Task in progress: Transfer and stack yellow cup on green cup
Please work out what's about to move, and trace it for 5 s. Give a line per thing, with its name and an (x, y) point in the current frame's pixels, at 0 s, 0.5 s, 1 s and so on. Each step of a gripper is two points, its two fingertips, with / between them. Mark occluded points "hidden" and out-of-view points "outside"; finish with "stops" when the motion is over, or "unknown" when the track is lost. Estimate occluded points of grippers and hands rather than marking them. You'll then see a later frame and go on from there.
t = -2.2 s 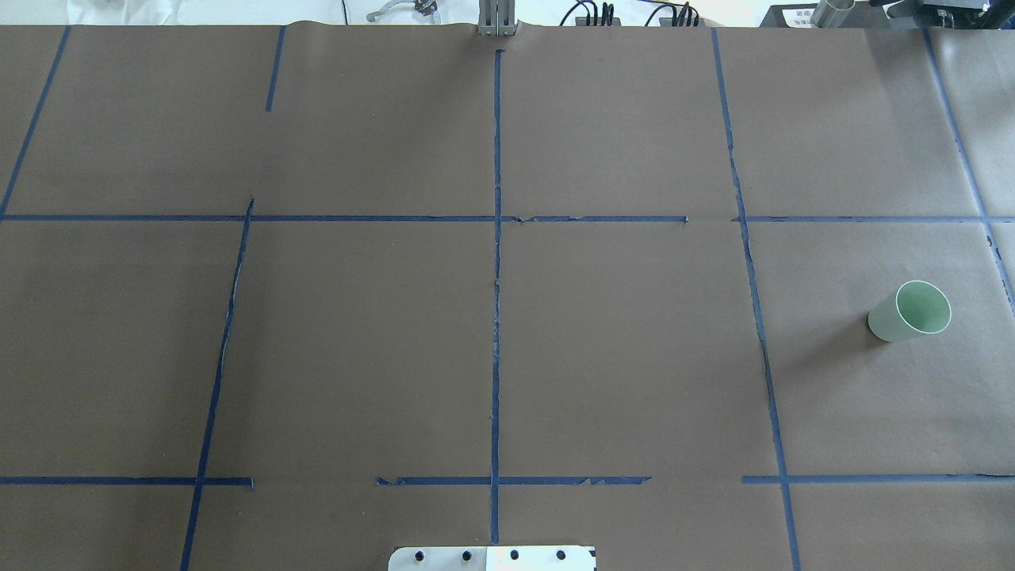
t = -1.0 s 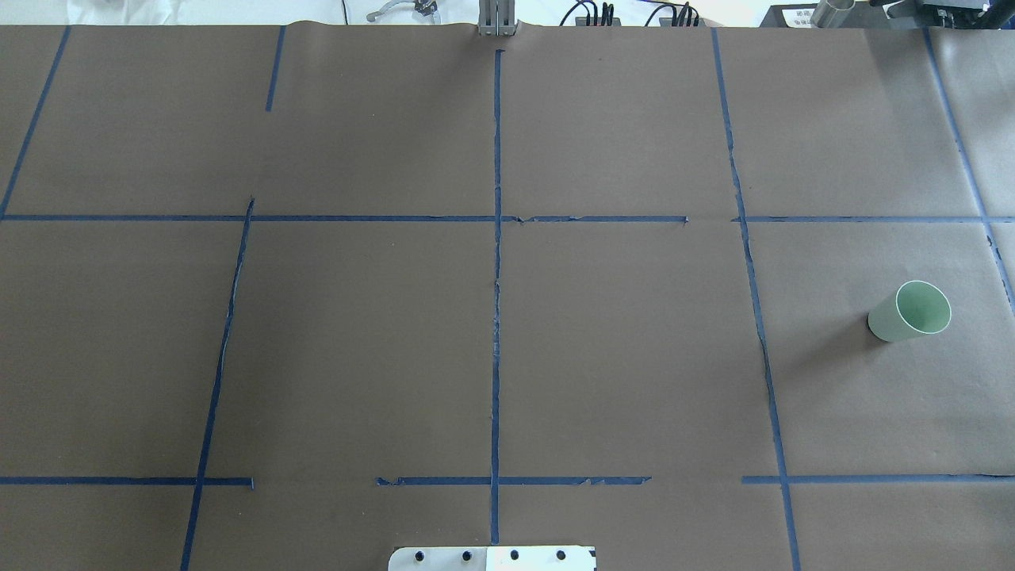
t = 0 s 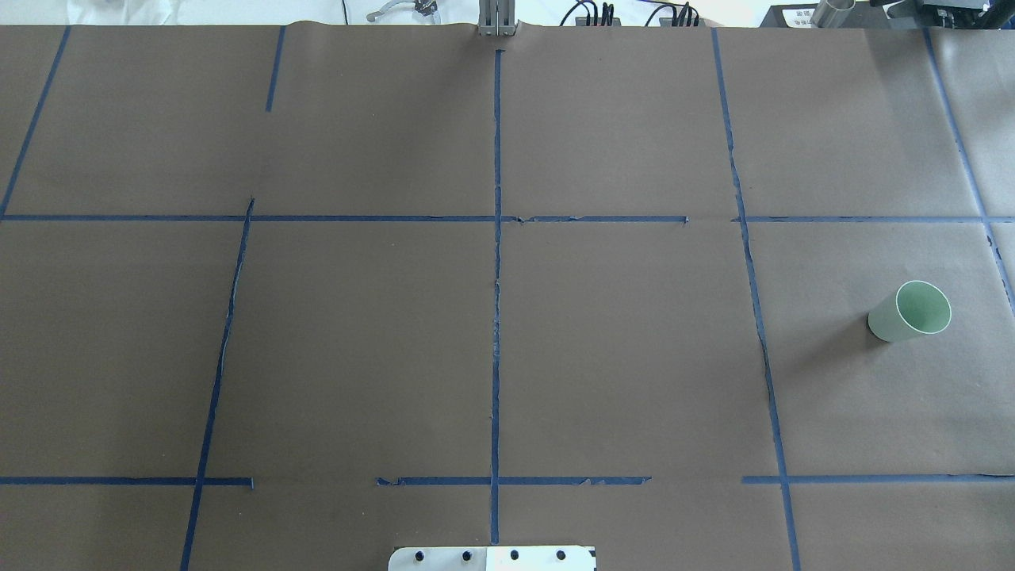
robot's left gripper: outside outside/(11, 326) outside outside outside outside outside outside outside outside outside

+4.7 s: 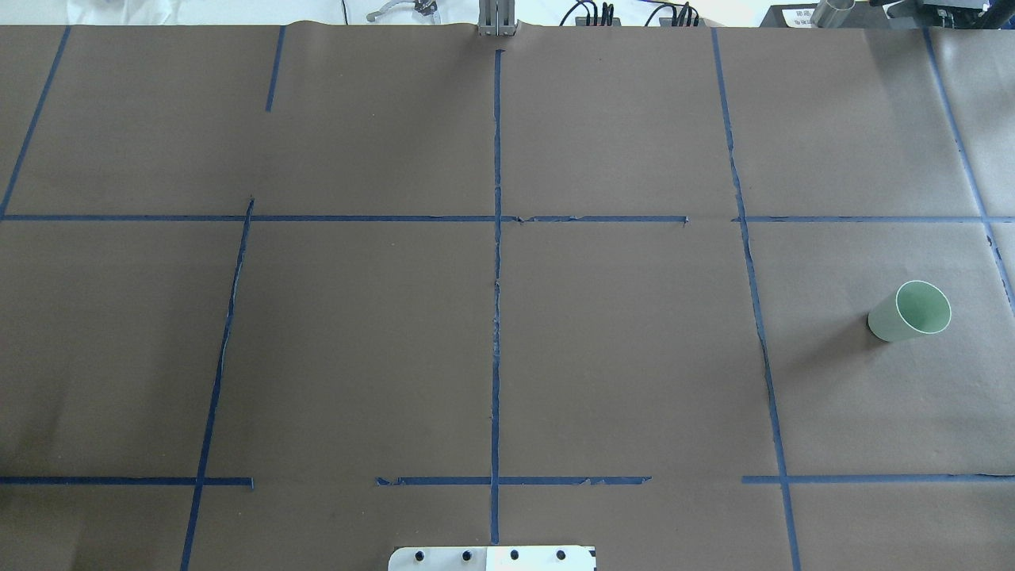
yellow cup: hidden hidden hidden hidden hidden hidden hidden hidden hidden (423, 86) (451, 102)
robot's left gripper: outside outside outside outside outside outside outside (183, 11)/(229, 19) (333, 66)/(384, 70) (419, 89)/(469, 87) (461, 115)/(511, 113)
robot's right gripper: outside outside outside outside outside outside outside outside (969, 188)/outside (868, 144)/(937, 143) (748, 116)/(825, 120)

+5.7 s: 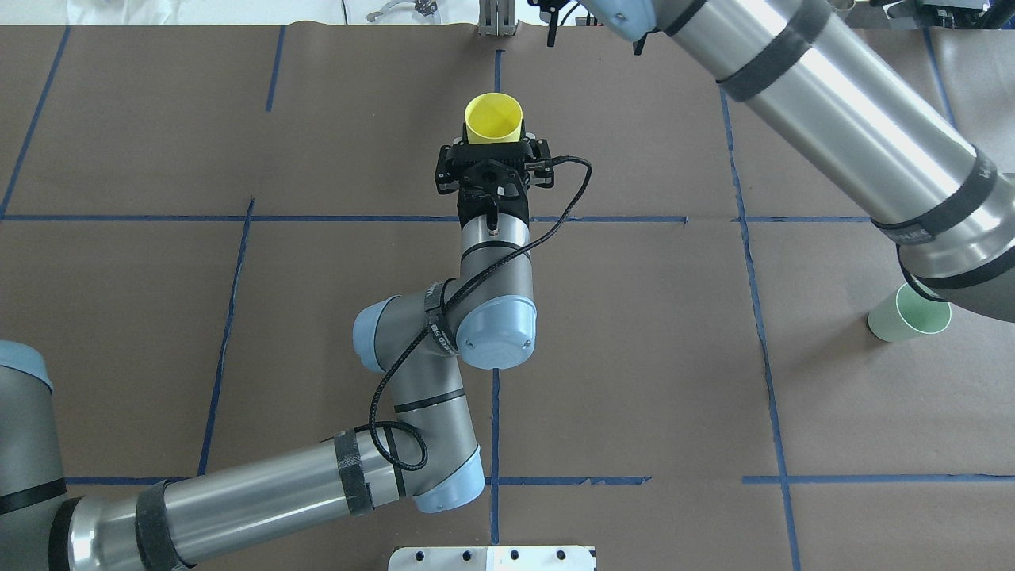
yellow cup: (493, 127) (493, 127) (493, 129) (492, 130) (492, 130) (492, 129) (489, 127) (484, 125) (472, 63) (482, 8) (541, 4)
robot's left gripper: (470, 128)/(519, 125) (470, 128)/(519, 126) (469, 130)/(517, 127) (468, 131)/(517, 128) (469, 130)/(517, 128) (469, 130)/(517, 128) (469, 130)/(517, 128) (460, 132)/(523, 131) (455, 135)/(520, 135) (454, 139)/(517, 142) (440, 105)/(506, 121)
robot's right gripper: (558, 47)/(636, 54) (514, 81)/(589, 84) (501, 100)/(572, 100) (489, 115)/(552, 114) (490, 125)/(544, 124) (503, 128)/(538, 126) (518, 127)/(520, 127) (514, 120)/(516, 119) (503, 61)/(505, 61) outside outside

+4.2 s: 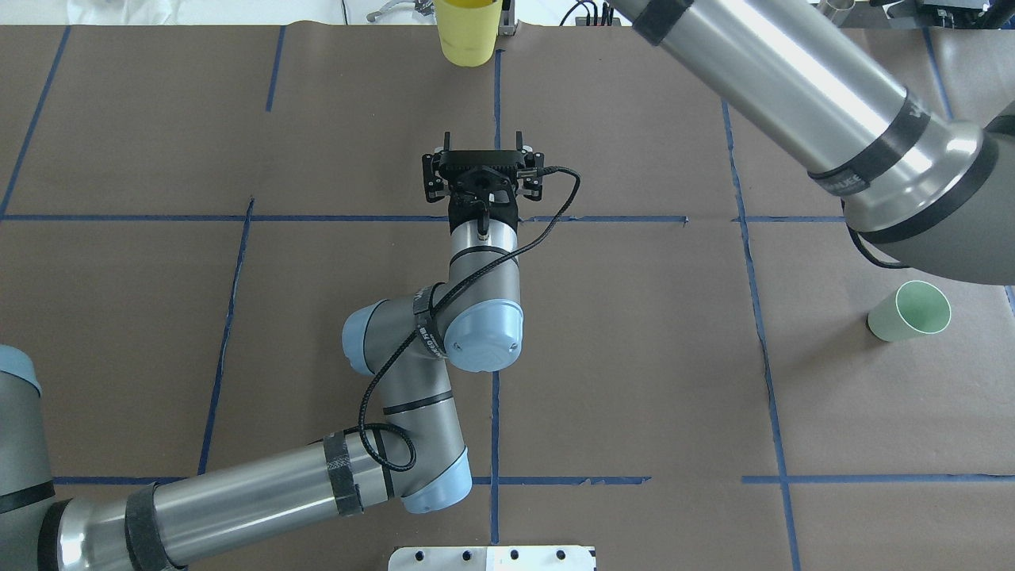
yellow cup: (468, 17) (493, 0) (581, 8) (700, 70) (820, 134) (917, 206) (963, 263) (963, 278) (955, 285) (942, 294) (927, 303)
robot's left gripper: (452, 137)/(516, 137) (454, 131)/(518, 140) (416, 81)/(483, 99) (333, 77)/(396, 94) (254, 109)/(315, 122) (207, 158)/(273, 162) (206, 175)/(274, 174) stops
robot's right gripper: (501, 7)/(503, 7) outside outside (722, 76)/(725, 76) (850, 132)/(852, 132) (951, 201)/(953, 201) (996, 258)/(998, 258) (987, 272)/(988, 272) (979, 278)/(981, 277) (973, 282)/(984, 278) (972, 285)/outside

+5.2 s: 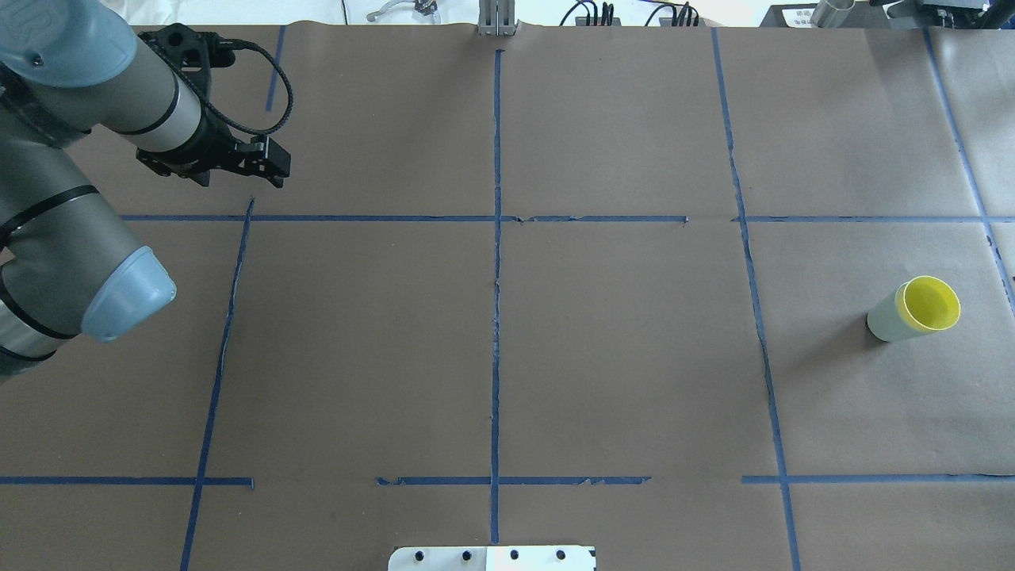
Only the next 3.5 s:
robot's left gripper: (211, 181)/(278, 183) (131, 175)/(194, 191) outside outside outside outside outside outside

